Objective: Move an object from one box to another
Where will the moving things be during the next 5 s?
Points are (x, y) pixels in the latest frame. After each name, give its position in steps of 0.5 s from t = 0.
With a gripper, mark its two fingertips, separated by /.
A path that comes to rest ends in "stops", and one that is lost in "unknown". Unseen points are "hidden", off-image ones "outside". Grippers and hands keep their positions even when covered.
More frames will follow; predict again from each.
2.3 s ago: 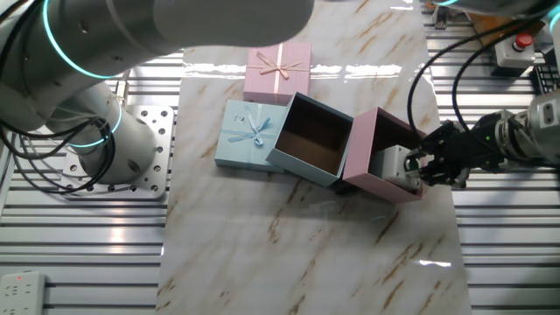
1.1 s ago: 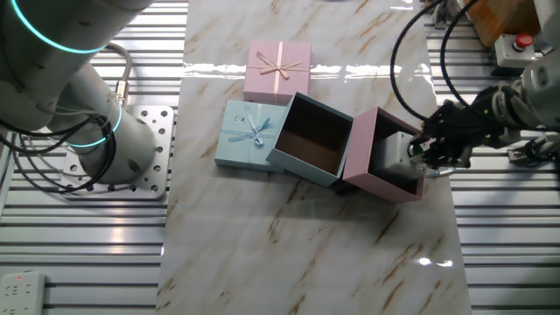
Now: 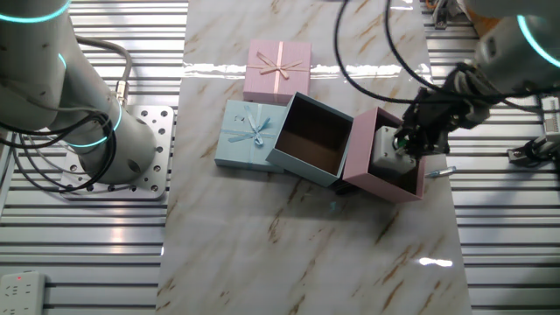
gray switch box with green button: (391, 151) (393, 149) (395, 148) (394, 149) (394, 149) (394, 149) (395, 149) (396, 150) (399, 143) (396, 135) (397, 130)
gripper: (399, 140)/(400, 152) (407, 135)/(408, 147) (399, 136)/(400, 148) (400, 136)/(401, 148) (400, 136)/(402, 148) (400, 136)/(404, 148) (399, 136)/(402, 148) (400, 136)/(403, 148) (405, 127)/(407, 139) (398, 117)/(401, 129) (397, 114)/(399, 126)

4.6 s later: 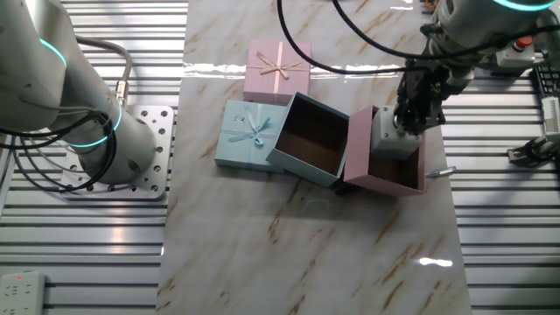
gray switch box with green button: (395, 133) (398, 129) (401, 125) (401, 122) (396, 114) (385, 103) (364, 104) (345, 108) (335, 111) (327, 113) (320, 116)
gripper: (398, 115)/(400, 128) (397, 114)/(399, 127) (404, 111)/(407, 123) (407, 106)/(410, 118) (400, 94)/(403, 107) (389, 83)/(391, 95) (367, 85)/(367, 97) (347, 90)/(347, 102) (339, 92)/(337, 105) (331, 95)/(329, 107) (324, 96)/(321, 108)

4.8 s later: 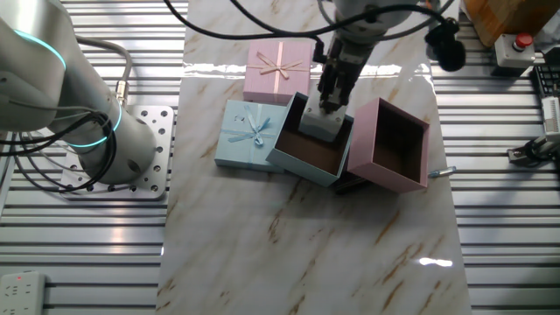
gray switch box with green button: (323, 115) (315, 118) (311, 120) (308, 121) (309, 122) stops
gripper: (327, 95)/(325, 107) (319, 100)/(316, 112) (315, 102)/(312, 114) (311, 105)/(308, 116) (312, 105)/(309, 117) (310, 107)/(307, 118) stops

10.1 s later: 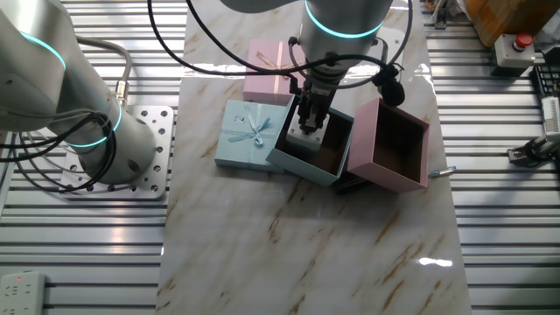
gray switch box with green button: (308, 131) (308, 131) (308, 131) (326, 144) stops

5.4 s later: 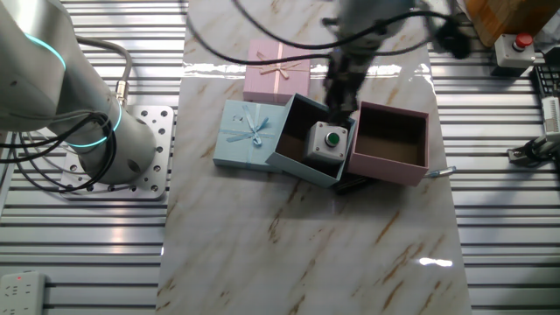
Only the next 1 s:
gripper: (325, 106)/(327, 123) (351, 102)/(353, 119) (362, 99)/(364, 117)

